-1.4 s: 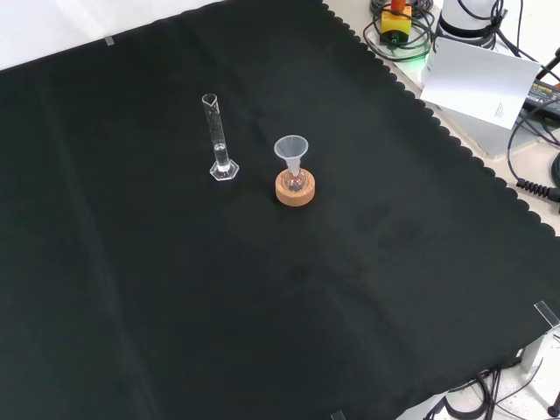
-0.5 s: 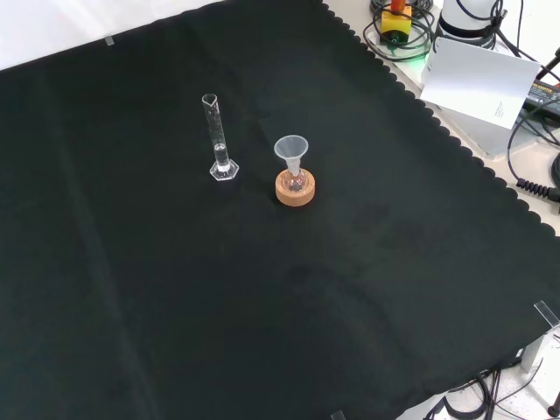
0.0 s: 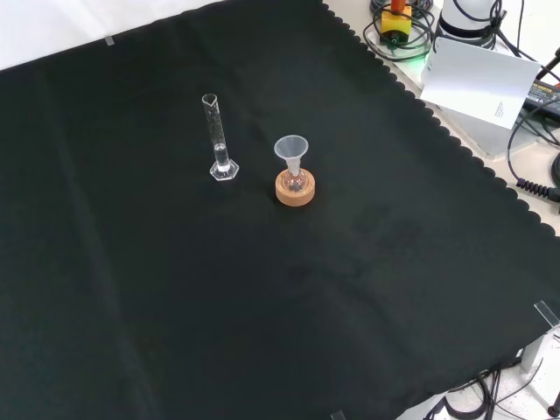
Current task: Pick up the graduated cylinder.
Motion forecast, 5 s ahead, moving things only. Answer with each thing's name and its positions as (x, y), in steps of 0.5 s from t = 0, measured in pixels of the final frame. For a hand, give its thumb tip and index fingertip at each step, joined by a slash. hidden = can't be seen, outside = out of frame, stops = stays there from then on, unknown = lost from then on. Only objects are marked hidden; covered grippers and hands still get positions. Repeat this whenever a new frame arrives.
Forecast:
white and black robot hand: outside outside outside outside (199, 32)/(149, 18) outside outside (210, 81)/(157, 74) (218, 91)/(163, 86) (225, 105)/(170, 102) (228, 115)/(173, 114)

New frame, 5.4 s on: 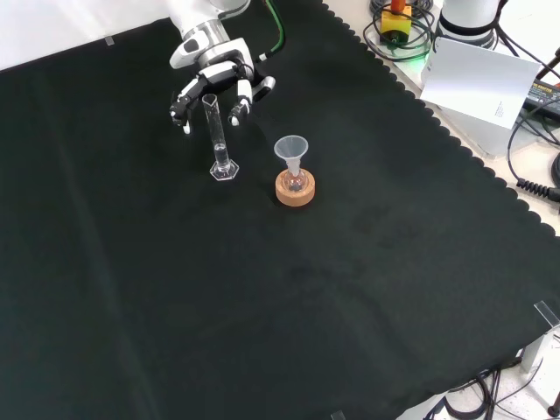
white and black robot hand: (233, 123)/(178, 122) (232, 129)/(180, 129) (231, 135)/(183, 135) (230, 137)/(185, 139) (228, 137)/(189, 140) (226, 137)/(189, 139) (227, 139)/(191, 142) (229, 142)/(192, 146) (230, 141)/(191, 144) (234, 139)/(192, 144) (228, 140)/(195, 144)

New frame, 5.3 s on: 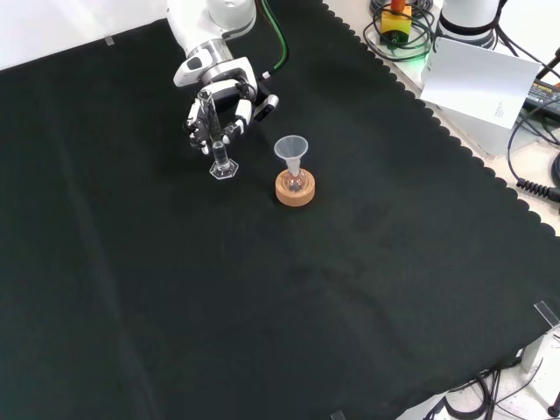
clear glass graduated cylinder: (215, 137) (217, 138) (219, 139) (220, 140) (220, 141) (220, 141) (219, 139) (217, 137) (215, 134) (211, 120) (221, 108)
white and black robot hand: (224, 140)/(198, 144) (226, 142)/(197, 145) (228, 141)/(196, 144) (232, 139)/(197, 140) (234, 138)/(198, 141) (232, 139)/(198, 141) (229, 138)/(198, 141) (225, 137)/(199, 141) (222, 136)/(200, 140) (220, 124)/(198, 128) (231, 113)/(208, 115)

